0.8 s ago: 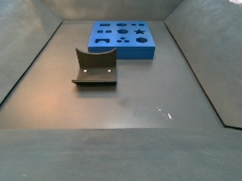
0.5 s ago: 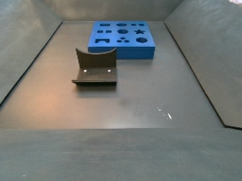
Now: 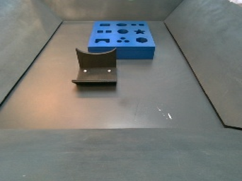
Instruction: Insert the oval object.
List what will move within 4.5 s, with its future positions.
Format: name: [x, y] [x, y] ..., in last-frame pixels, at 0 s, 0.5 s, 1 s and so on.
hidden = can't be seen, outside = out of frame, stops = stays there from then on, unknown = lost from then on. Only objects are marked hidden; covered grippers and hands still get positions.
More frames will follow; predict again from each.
green oval peg: hidden [125, 2] [125, 3] [124, 4] [123, 5] [123, 7] [123, 9] [123, 11] [123, 12] [123, 13]

